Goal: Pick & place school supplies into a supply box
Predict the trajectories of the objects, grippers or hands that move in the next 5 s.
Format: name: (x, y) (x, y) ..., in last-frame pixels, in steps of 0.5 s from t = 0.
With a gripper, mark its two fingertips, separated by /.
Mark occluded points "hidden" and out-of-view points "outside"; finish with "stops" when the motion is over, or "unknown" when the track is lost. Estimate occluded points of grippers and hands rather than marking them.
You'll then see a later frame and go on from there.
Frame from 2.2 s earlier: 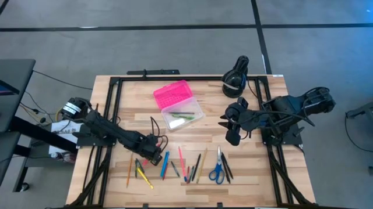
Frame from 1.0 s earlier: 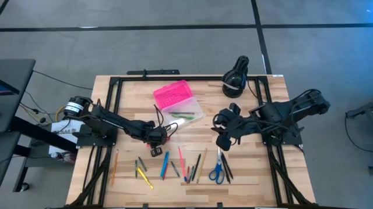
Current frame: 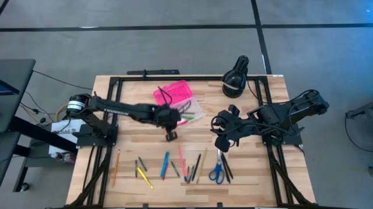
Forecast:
pink marker: (177, 124) (177, 107) (180, 107) (180, 111) (180, 114) stops
robot's left gripper: (177, 123)/(177, 124) (177, 106)/(177, 107) (179, 106)/(180, 108) (178, 109)/(180, 113) (182, 117)/(183, 122) stops
robot's right gripper: (211, 130)/(213, 125) (211, 130)/(213, 125) (210, 128)/(212, 124) (214, 132)/(217, 128) (224, 154)/(227, 151) (225, 169)/(229, 167) (225, 170)/(229, 168) (226, 166)/(230, 164) (227, 167)/(231, 165) (229, 168)/(233, 166) (233, 167)/(235, 166)

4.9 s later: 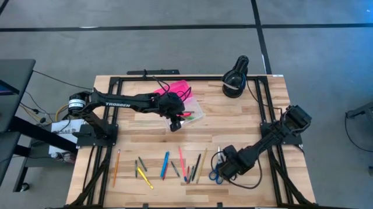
black pen: (227, 165) (226, 165) (226, 165) (226, 165) (224, 165) (215, 161) (202, 145) (188, 119) (183, 112) (184, 111) (186, 110)
robot's left gripper: (184, 115)/(185, 119) (183, 117)/(184, 121) (183, 117)/(184, 121) (183, 117)/(184, 121) (183, 117)/(184, 121) (183, 113)/(184, 118) (168, 106)/(170, 111) (155, 110)/(157, 115) (152, 121)/(154, 125) (151, 123)/(154, 127) (151, 125)/(153, 129)
robot's right gripper: (233, 167)/(235, 166) (234, 166)/(234, 166) (233, 166)/(233, 165) (231, 165)/(232, 165) (232, 163)/(232, 163) (226, 156)/(226, 156) (213, 140)/(213, 140) (196, 123)/(197, 122) (190, 112)/(190, 111) (188, 111)/(188, 110) (186, 112)/(187, 108)

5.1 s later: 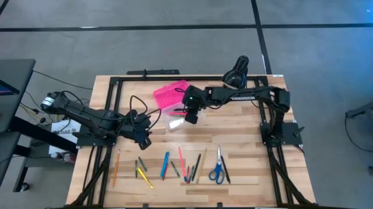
orange pencil: (117, 168) (117, 168) (117, 168) (117, 168) (117, 168) (117, 168) (118, 168) (122, 170) (124, 171) stops
robot's left gripper: (149, 128)/(152, 132) (141, 140)/(144, 145) (129, 152)/(133, 154) (116, 157)/(121, 159) (117, 160)/(121, 162) (118, 161)/(123, 163) (120, 162)/(125, 163) (129, 164)/(133, 166) (124, 168)/(128, 171) stops
robot's right gripper: (185, 112)/(186, 108) (186, 115)/(187, 111) (193, 121)/(194, 116) (195, 124)/(197, 120) stops

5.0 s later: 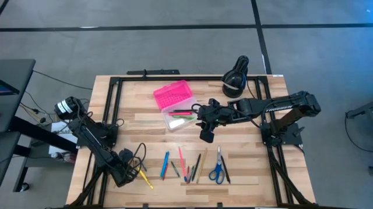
orange pencil: (125, 171) (126, 171) (130, 162) (134, 152) (138, 142) (156, 118) (170, 112) (182, 110) (183, 108) (182, 110) (182, 112)
robot's left gripper: (125, 170)/(126, 171) (127, 169)/(127, 170) (128, 169)/(128, 169) (134, 160)/(134, 160) (149, 136)/(149, 136) (164, 116)/(164, 116) (174, 112)/(175, 112) (183, 108)/(183, 109) (185, 108)/(185, 108) (181, 107)/(182, 108) (181, 110)/(183, 113)
robot's right gripper: (196, 124)/(197, 120) (196, 124)/(197, 120) (196, 124)/(197, 120) (196, 124)/(197, 120) (196, 124)/(197, 120) (196, 127)/(197, 123) (197, 130)/(199, 126) (200, 134)/(202, 130) (206, 137)/(209, 133) (208, 137)/(210, 134) (215, 140)/(218, 136)

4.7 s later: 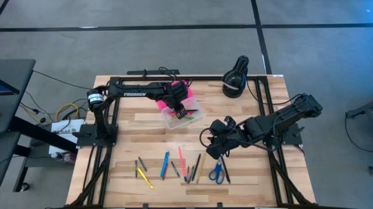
robot's left gripper: (181, 107)/(182, 109) (182, 109)/(183, 113) (180, 106)/(181, 110) (178, 107)/(179, 111) (177, 108)/(179, 112) (177, 108)/(178, 112) (177, 109)/(178, 113) (177, 109)/(178, 113) stops
robot's right gripper: (208, 138)/(210, 134) (222, 144)/(225, 141) (225, 158)/(229, 157) (225, 171)/(229, 169) (223, 172)/(227, 171) (223, 172)/(227, 170) (224, 168)/(228, 167) (225, 167)/(229, 166) (224, 167)/(228, 165) (224, 168)/(228, 167) (226, 172)/(230, 170)

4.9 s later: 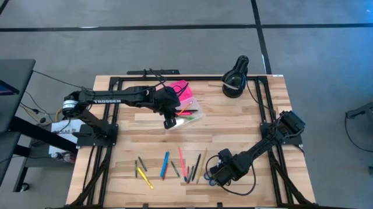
black pencil: hidden hidden hidden (222, 171) (222, 171) (222, 162) (211, 138) (198, 118) (188, 111) (185, 111) (184, 114)
robot's left gripper: (177, 112)/(178, 116) (177, 112)/(178, 116) (177, 114)/(178, 118) (177, 114)/(178, 118) (177, 113)/(178, 117) (173, 113)/(174, 117) (165, 104)/(166, 108) (156, 104)/(158, 108) (150, 115)/(153, 119) (147, 124)/(150, 128) (143, 126)/(146, 130)
robot's right gripper: (225, 171)/(229, 169) (227, 173)/(231, 172) (229, 174)/(229, 173) (230, 173)/(231, 173) (230, 173)/(230, 173) (226, 157)/(226, 157) (215, 137)/(215, 136) (201, 119)/(201, 119) (191, 116)/(191, 115) (183, 111)/(183, 111) (186, 111)/(186, 110)

